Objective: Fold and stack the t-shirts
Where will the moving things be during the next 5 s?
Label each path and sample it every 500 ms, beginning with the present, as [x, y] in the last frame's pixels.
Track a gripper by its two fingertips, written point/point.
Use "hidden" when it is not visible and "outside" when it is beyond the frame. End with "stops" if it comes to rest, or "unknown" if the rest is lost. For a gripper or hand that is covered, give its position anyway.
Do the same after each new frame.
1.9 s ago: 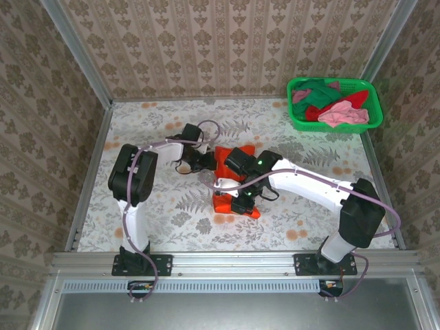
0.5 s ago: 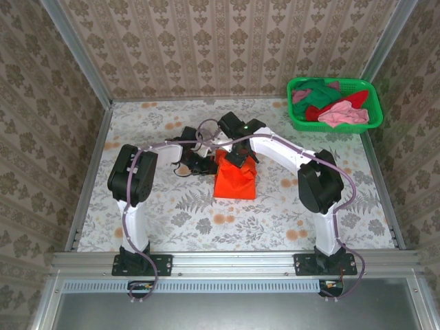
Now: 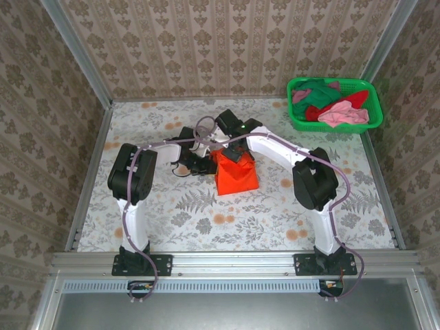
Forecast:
orange t-shirt: [235, 171] [234, 171] [234, 172] [232, 176] [229, 183] [229, 182] [227, 176] [225, 171] [223, 169] [221, 170] [217, 174]
robot's left gripper: [217, 174]/[217, 174] [212, 176]/[215, 175] [203, 167]/[217, 166] [220, 164]/[220, 164] [213, 165]/[221, 164] [219, 162]/[219, 162] [212, 155]/[212, 155] [207, 156]/[207, 156] [203, 150]/[204, 150] [202, 154]/[202, 154] [198, 155]/[198, 155]
robot's right gripper: [234, 151]/[234, 151] [227, 155]/[238, 145] [244, 146]/[255, 146] [246, 166]/[249, 167] [247, 159]/[258, 163] [249, 165]/[249, 165] [247, 155]/[247, 155] [239, 149]/[239, 149] [235, 147]/[245, 149] [223, 136]/[228, 138] [223, 152]/[225, 152]

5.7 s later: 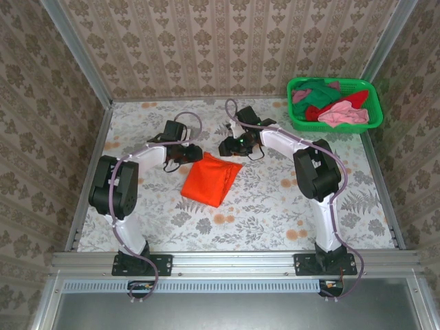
orange t-shirt: [210, 179] [212, 184] [213, 188] [214, 191] [215, 191] [215, 191] [220, 186] [221, 183] [221, 183] [212, 186] [176, 190]
robot's left gripper: [195, 157]/[200, 156] [188, 157]/[197, 155] [190, 152]/[201, 149] [191, 153]/[202, 151] [191, 161]/[202, 158] [187, 166]/[198, 163] [183, 167]/[194, 165] [200, 157]/[219, 158] [227, 170]/[247, 174] [225, 183]/[244, 186] [188, 184]/[207, 188]
robot's right gripper: [221, 155]/[229, 155] [215, 171]/[215, 171] [220, 174]/[220, 174] [227, 179]/[227, 179] [227, 173]/[246, 166] [234, 187]/[248, 187] [240, 174]/[240, 174] [241, 160]/[257, 164] [272, 167]/[289, 170] [278, 183]/[296, 183] [276, 184]/[294, 184]

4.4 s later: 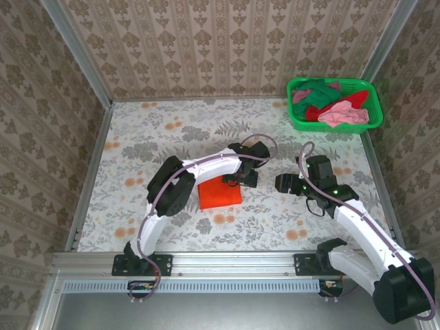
orange t-shirt: [219, 185] [183, 189] [169, 188] [168, 187] [148, 184] [123, 180] [103, 177] stops
robot's left gripper: [230, 180]/[248, 183] [196, 186]/[215, 190] [178, 183]/[192, 185] [182, 184]/[184, 185] [167, 180]/[169, 181] [133, 176]/[136, 177] [119, 178]/[121, 178] [112, 160]/[133, 158] [123, 171]/[147, 167] [127, 158]/[151, 156] [134, 158]/[157, 157]
robot's right gripper: [278, 181]/[296, 182] [276, 184]/[293, 184] [275, 181]/[292, 182] [272, 175]/[289, 177] [269, 169]/[286, 170] [256, 156]/[272, 158] [244, 154]/[261, 155] [248, 146]/[270, 146] [292, 156]/[317, 157] [303, 150]/[327, 154] [297, 147]/[321, 149]

